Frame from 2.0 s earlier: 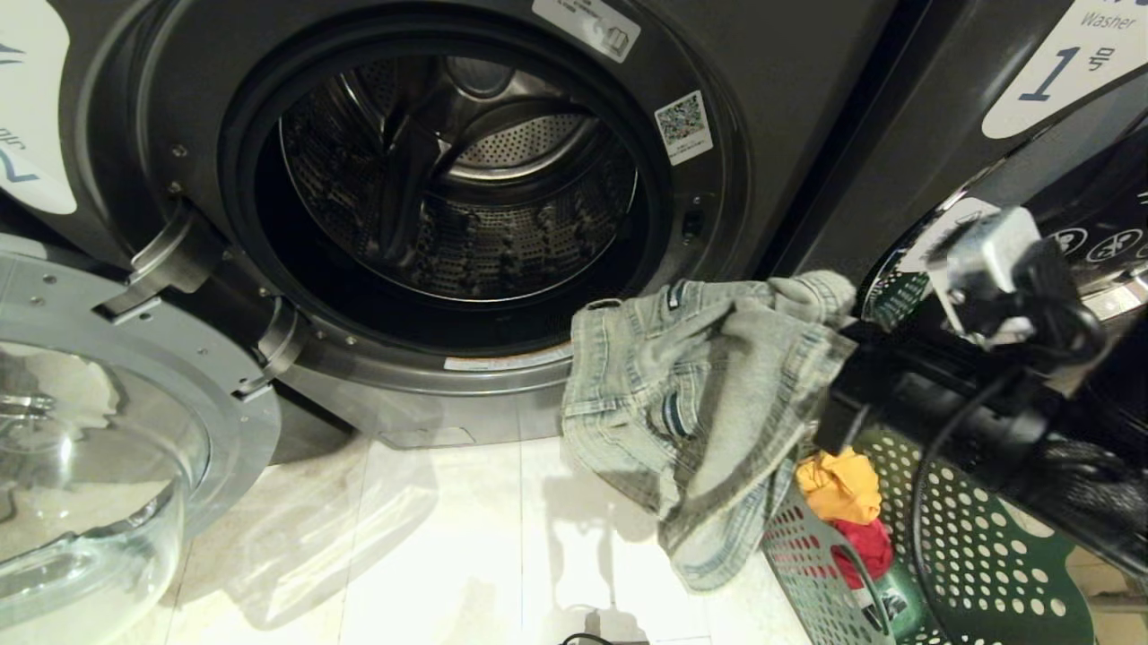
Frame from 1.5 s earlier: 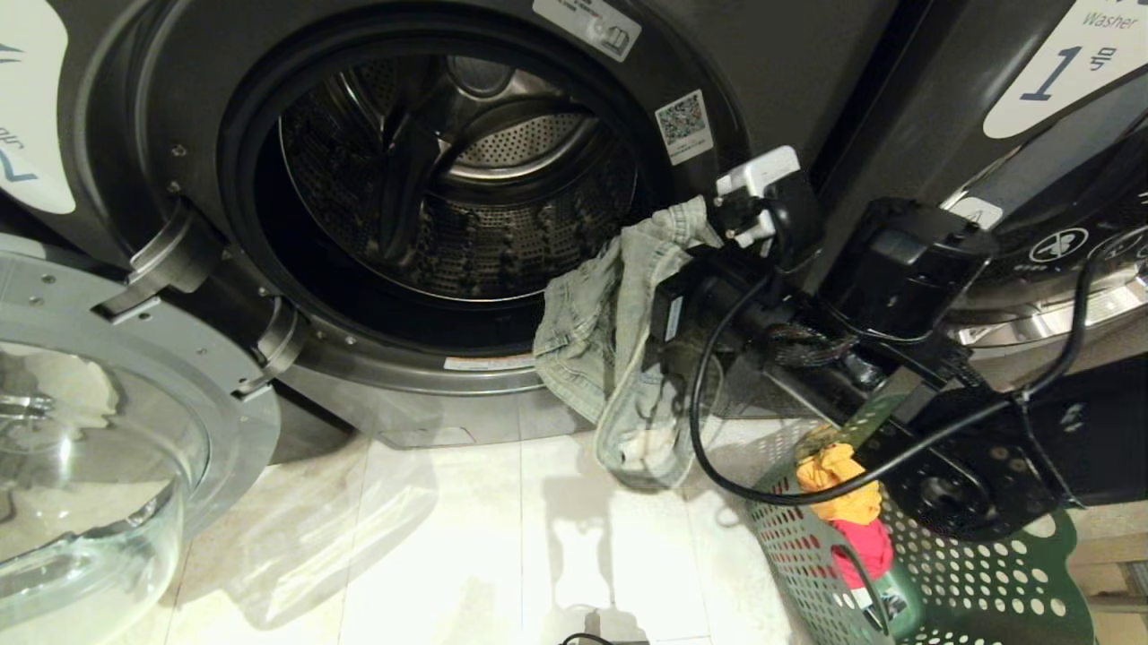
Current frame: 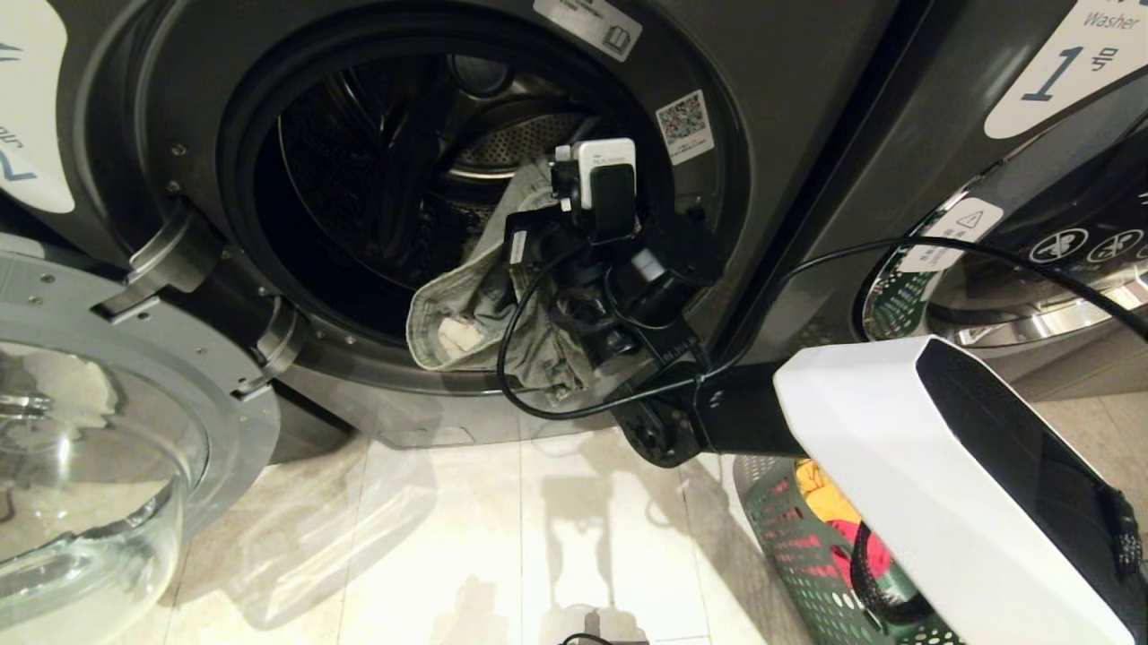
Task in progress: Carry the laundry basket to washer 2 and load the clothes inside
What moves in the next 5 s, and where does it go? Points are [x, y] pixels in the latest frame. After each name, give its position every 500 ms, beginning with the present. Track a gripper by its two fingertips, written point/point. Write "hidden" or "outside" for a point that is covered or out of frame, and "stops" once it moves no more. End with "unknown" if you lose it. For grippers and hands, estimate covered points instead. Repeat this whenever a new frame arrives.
light denim shorts: [506, 296] [533, 346] [624, 417] [749, 522] [750, 510] [765, 520] [753, 502] [772, 422] [781, 348] [783, 319] [775, 308]
yellow garment: [839, 487] [839, 487] [839, 487] hidden hidden hidden [1018, 612] [1070, 641] [1080, 641] stops
red garment: [856, 550] [856, 550] [856, 550] [856, 550] [856, 550] hidden [918, 622] hidden hidden hidden hidden
robot's right gripper: [532, 159]/[543, 159] [545, 230]/[556, 229] [663, 350]/[674, 349] [765, 424]/[775, 423] [791, 433]/[801, 431] [798, 440]/[809, 438] [801, 426]/[812, 424] [838, 331]/[849, 332] [830, 205]/[841, 206] [855, 128]/[867, 128] [849, 152]/[861, 151]

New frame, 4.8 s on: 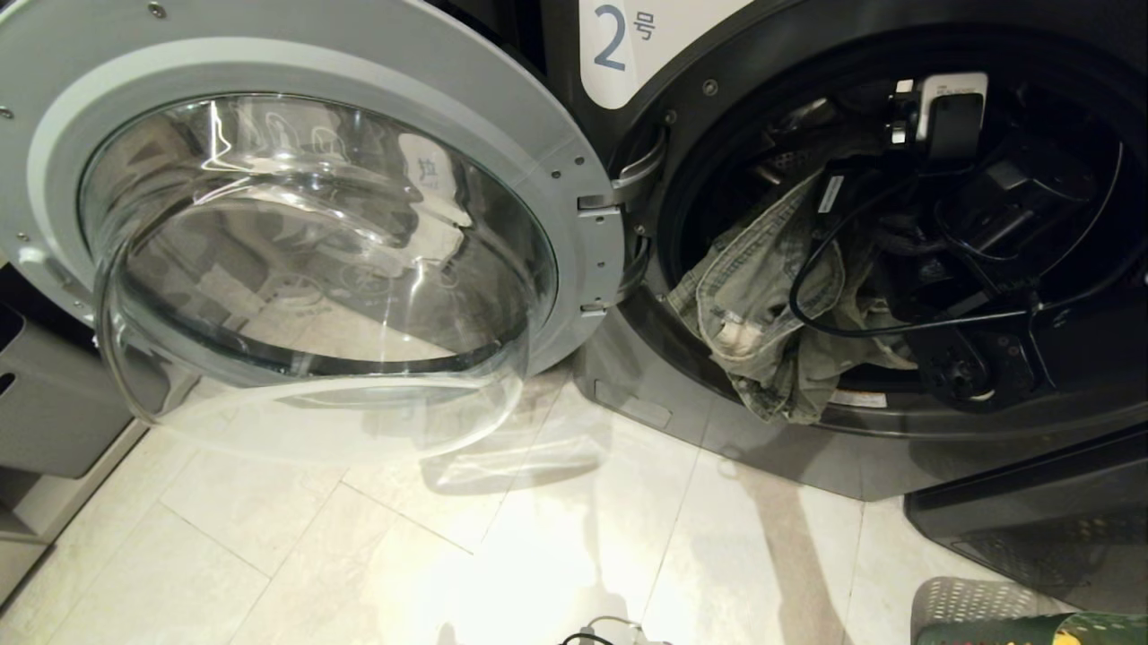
light denim shorts: [784, 301] [763, 317] [766, 319] [774, 322] [779, 319] [783, 312] [787, 303] [789, 298] [794, 316] [802, 316] [812, 313]
robot's right gripper: [862, 129]/[874, 129] [831, 181]/[842, 180] [831, 183]/[841, 183] [856, 217]/[865, 218] [858, 200]/[868, 200] [850, 173]/[906, 173] [847, 160]/[923, 157] [847, 141]/[933, 136] [815, 213]/[895, 201] [801, 252]/[879, 239] [805, 262]/[892, 247]

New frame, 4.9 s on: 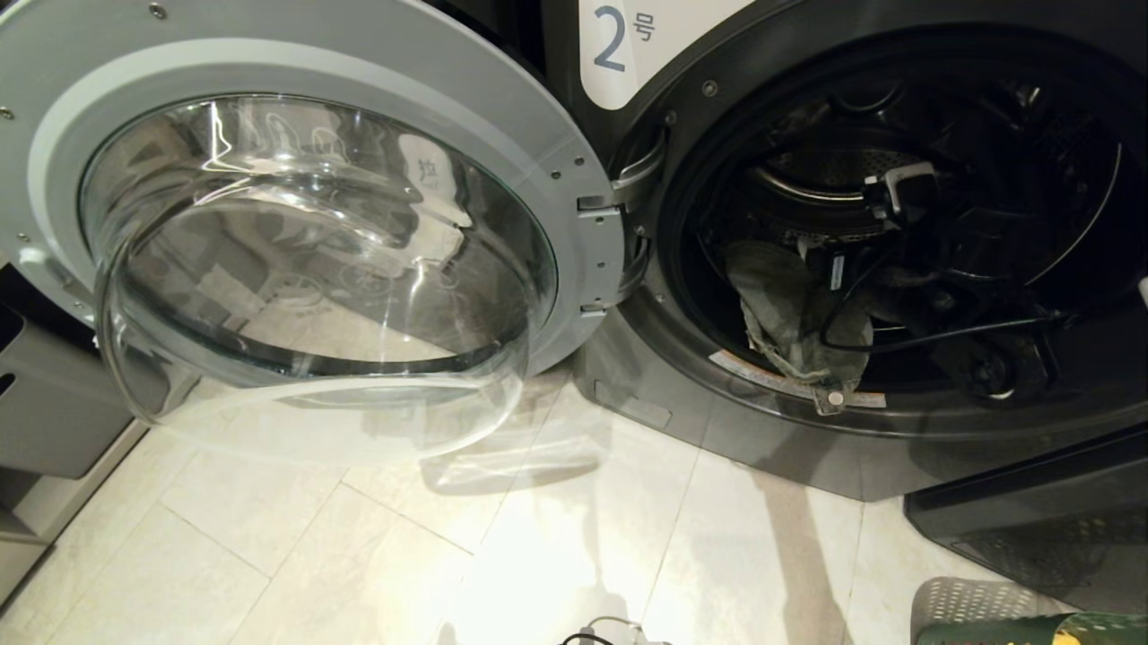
light denim shorts: [811, 314] [817, 312] [820, 312] [820, 311] [820, 307] [817, 301] [810, 289] [802, 278] stops
robot's right gripper: [808, 236]/[894, 223] [810, 318]/[900, 302] [790, 345]/[874, 332] [776, 372]/[855, 360] [773, 361]/[829, 353] [800, 336]/[807, 335] [807, 248]/[815, 248] [783, 223]/[825, 218] [780, 236]/[846, 229] [805, 263]/[889, 254] [820, 369]/[915, 351]

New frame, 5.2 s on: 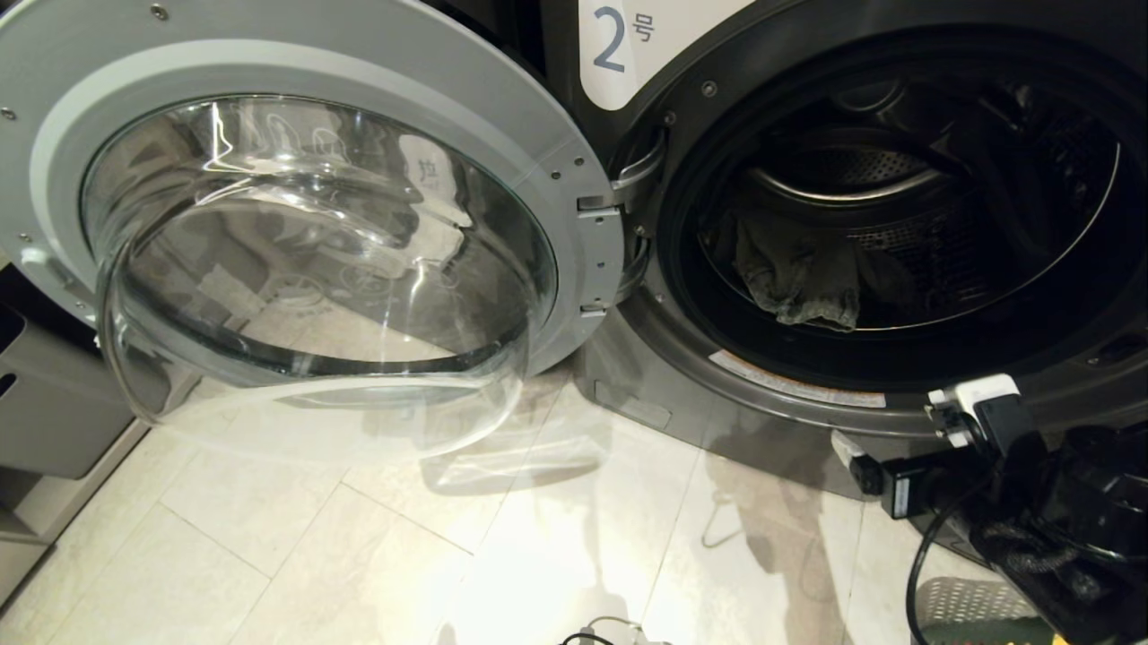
light denim shorts: [807, 271] [807, 271] [807, 271] [807, 271] [807, 271] [807, 271] [807, 271] [737, 260] [621, 244] [531, 249] [527, 249]
yellow garment: [1080, 641] [1080, 641] [1080, 641] [1080, 641] [1080, 641] [1080, 641] [1080, 641] [1025, 606] [933, 548] [867, 503] [863, 500]
red garment: hidden hidden hidden hidden hidden hidden hidden hidden [935, 615] [874, 562] [870, 559]
robot's right gripper: [841, 429]/[940, 409] [953, 464]/[1071, 466] [1058, 433]/outside [1117, 529]/outside outside outside outside outside outside outside [1135, 575]/[1140, 576]

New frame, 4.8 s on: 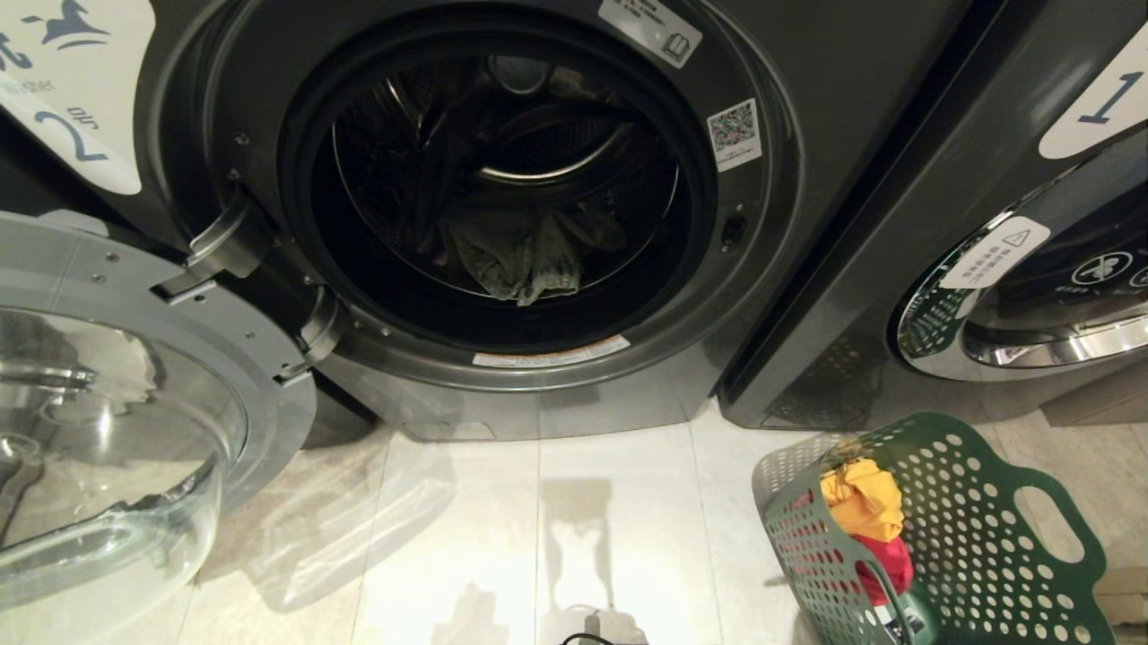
robot's right gripper: outside [1112, 569]/[1117, 570] [1057, 574]/[1114, 595] [949, 537]/[1006, 561] [864, 541]/[917, 556] [848, 540]/[904, 550] [838, 516]/[892, 524] [816, 518]/[868, 525] [820, 526]/[865, 531] [848, 541]/[853, 542] [867, 546]/[872, 547]

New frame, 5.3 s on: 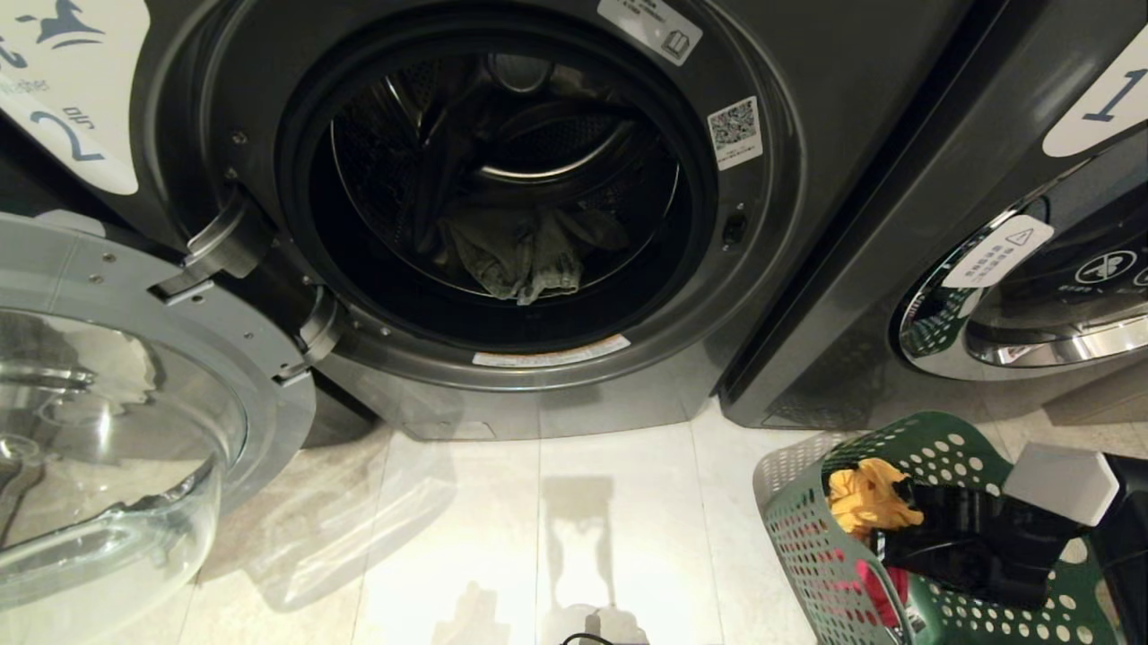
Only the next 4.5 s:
light denim shorts: [527, 249] [527, 249] [527, 249] [527, 249] [527, 249] [527, 249] [527, 249] [595, 252] [741, 260] hidden
yellow garment: [872, 498] [890, 478] [940, 456] [1016, 428] [1003, 380] [895, 359] [803, 365] [794, 362] [813, 348] [855, 292]
red garment: [874, 570] [884, 550] [907, 531] [948, 512] [920, 477] [827, 463] [759, 469] [754, 469] [766, 459] [790, 405]
robot's right gripper: [873, 541]/[879, 542] [891, 517]/[897, 517] [938, 496]/[946, 496] [1026, 489]/[1036, 489] [1048, 415]/[1060, 413] [895, 419]/[903, 414] [808, 413]/[814, 407] [811, 403]/[817, 397] [822, 394]/[829, 389] [862, 350]/[870, 347]

